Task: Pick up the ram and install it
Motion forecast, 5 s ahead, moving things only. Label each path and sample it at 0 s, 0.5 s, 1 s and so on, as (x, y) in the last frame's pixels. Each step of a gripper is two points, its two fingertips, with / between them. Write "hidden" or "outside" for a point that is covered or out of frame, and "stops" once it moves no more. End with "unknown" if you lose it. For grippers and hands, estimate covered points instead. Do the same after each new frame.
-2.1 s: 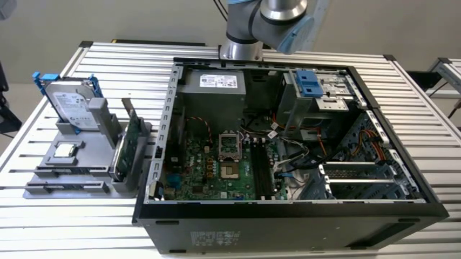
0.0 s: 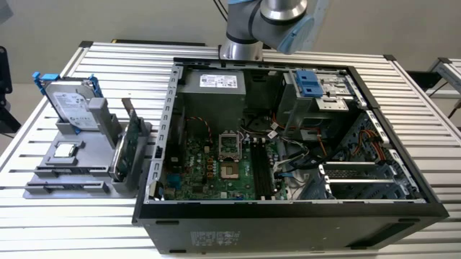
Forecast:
gripper: (11, 130)/(11, 130) (11, 130)/(11, 130) (11, 130)/(11, 130) (11, 130)/(11, 130) outside/(22, 101) outside/(22, 101) outside/(22, 102) outside/(23, 103) outside/(23, 104) stops

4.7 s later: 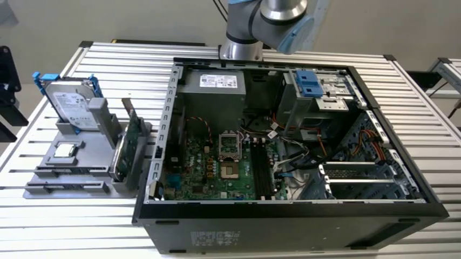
gripper: outside/(25, 105) outside/(26, 106) outside/(27, 107) outside/(28, 108) outside/(29, 109) outside/(30, 110) outside/(31, 111) outside/(32, 112) outside/(32, 113) stops

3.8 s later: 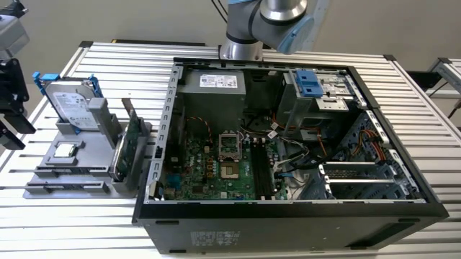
gripper: outside/(32, 113) outside/(33, 114) (1, 163)/(34, 115) (2, 164)/(35, 116) (4, 165)/(36, 117) (5, 166)/(36, 119) (6, 167)/(37, 120) (7, 168)/(38, 121) stops

